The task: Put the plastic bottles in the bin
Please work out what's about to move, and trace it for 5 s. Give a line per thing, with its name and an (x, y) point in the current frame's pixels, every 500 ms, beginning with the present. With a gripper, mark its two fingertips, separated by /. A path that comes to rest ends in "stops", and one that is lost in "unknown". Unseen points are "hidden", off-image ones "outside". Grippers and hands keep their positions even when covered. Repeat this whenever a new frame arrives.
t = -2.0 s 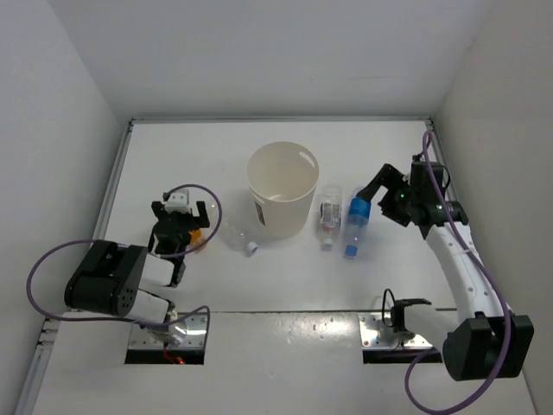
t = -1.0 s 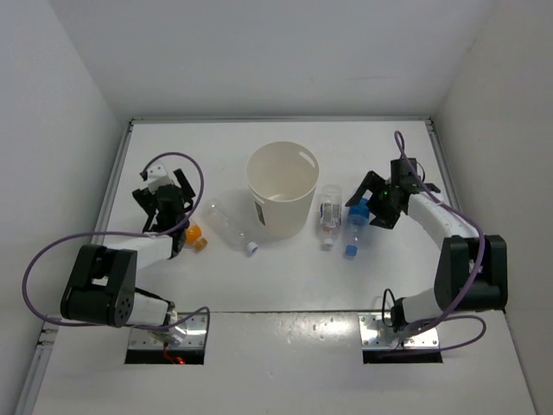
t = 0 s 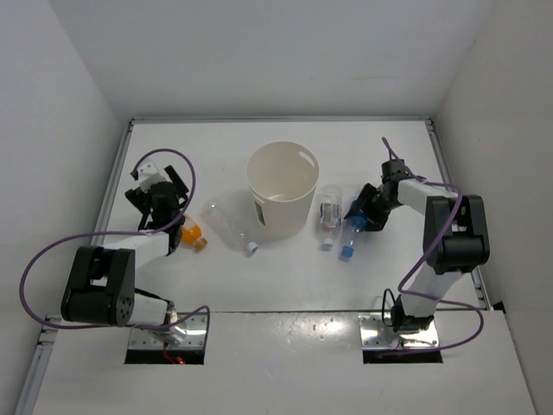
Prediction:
blue-labelled bottle: (355, 222) (370, 200) (376, 132) (312, 114) (282, 151) (274, 188) (288, 185) (283, 185) stops
clear bottle with white label: (329, 216) (329, 216) (329, 216) (329, 216) (329, 216) (329, 216) (329, 216) (329, 216) (331, 217) (330, 217) (350, 199)
robot's left gripper: (144, 194)/(170, 178) (144, 191)/(171, 176) (148, 183)/(174, 168) (148, 184)/(174, 169) (147, 186)/(173, 170) (147, 190)/(170, 172) (150, 186)/(173, 168) (135, 188)/(158, 169) (174, 159)/(197, 152) (193, 165)/(215, 161) (186, 171)/(209, 166)
robot's right gripper: (347, 219)/(361, 229) (360, 203)/(375, 213) (369, 124)/(386, 132) (288, 123)/(307, 125) (271, 144)/(299, 144) (342, 101)/(376, 118) (337, 190)/(361, 208) (323, 205)/(347, 220) (319, 212)/(341, 225) (319, 213)/(337, 223) (339, 194)/(358, 205)

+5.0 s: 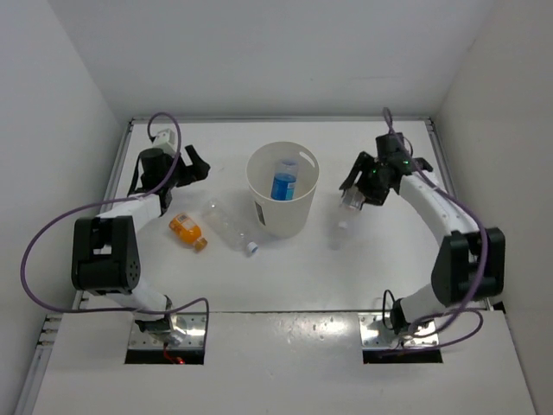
clear bottle with white label: (352, 197) (353, 119) (287, 139) (283, 178) (283, 186) (291, 193) (294, 194) stops
clear unlabelled bottle: (230, 227) (230, 227) (230, 227) (230, 227) (229, 230) (227, 239) (224, 248) (224, 249) (224, 249) (222, 250) (209, 226)
orange bottle: (188, 231) (188, 231) (188, 231) (188, 231) (186, 234) (180, 245) (173, 267) (175, 279) stops
robot's left gripper: (185, 172)/(209, 166) (182, 177)/(205, 168) (181, 180)/(203, 170) (179, 188)/(201, 177) (196, 186)/(218, 174) (214, 209)/(235, 195) (219, 182)/(239, 161) (224, 227)/(234, 198) (222, 251)/(232, 224) (220, 262)/(229, 240) (200, 235)/(208, 217)
robot's right gripper: (342, 188)/(361, 199) (339, 110)/(362, 118) (270, 139)/(294, 135) (269, 147)/(303, 141) (294, 152)/(330, 148) (318, 174)/(354, 171) (330, 186)/(366, 184) (327, 196)/(363, 192) (326, 204)/(361, 200) (331, 211)/(366, 206) (334, 212)/(369, 209)

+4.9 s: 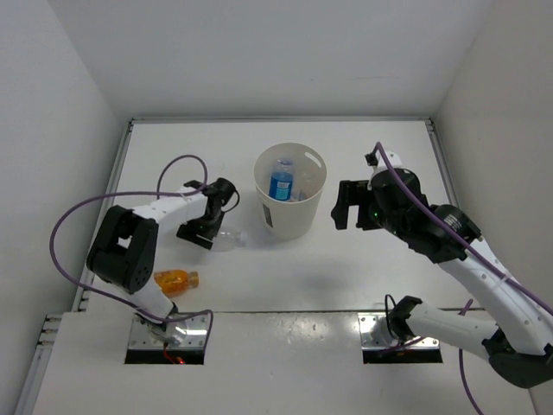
clear unlabelled bottle: (210, 238) (203, 131) (275, 128) (290, 153) (293, 181) (294, 188) stops
orange bottle: (175, 281) (175, 281) (175, 278) (175, 278) (175, 281) (175, 283) (175, 283) (175, 283) (176, 287) (176, 227) (212, 130)
robot's left gripper: (205, 246)/(213, 227) (191, 123)/(206, 104) (262, 127)/(288, 122) (273, 149)/(310, 149) (186, 134)/(214, 113) (163, 247)/(169, 218) (166, 264)/(171, 237) (172, 279)/(178, 251) (171, 300)/(178, 275) (171, 259)/(178, 242) (208, 122)/(225, 105)
robot's right gripper: (334, 212)/(369, 208) (336, 217)/(371, 215) (337, 221)/(372, 221) (342, 225)/(376, 227) (335, 224)/(369, 226) (329, 226)/(362, 227) (329, 235)/(362, 236) (325, 242)/(359, 240) (328, 247)/(361, 244) (332, 248)/(366, 245) (338, 248)/(372, 249)

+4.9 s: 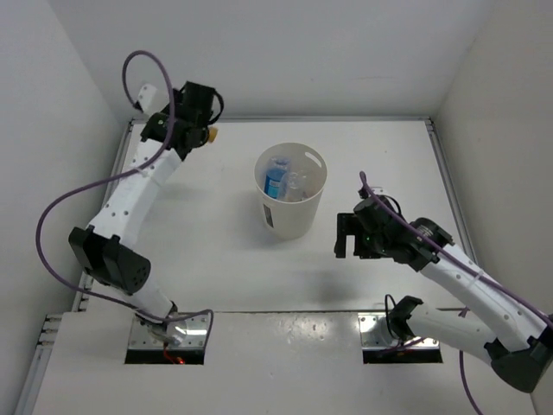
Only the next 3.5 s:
clear unlabelled bottle: (294, 188) (294, 188) (294, 188) hidden hidden (279, 194) stops
orange bottle: (192, 132) (274, 124) (301, 142) (305, 168) (304, 184) (303, 195) stops
robot's left gripper: (187, 136)/(199, 115) (269, 121)/(292, 121) (296, 141)/(319, 147) (287, 144)/(320, 154) (208, 129)/(240, 116) (135, 208)/(159, 190) (120, 226)/(142, 206) (119, 233)/(141, 212)
robot's right gripper: (336, 249)/(370, 248) (345, 254)/(379, 259) (346, 252)/(379, 260) (349, 254)/(382, 263) (346, 250)/(378, 260) (339, 238)/(369, 249) (336, 233)/(366, 242) (329, 224)/(359, 232)

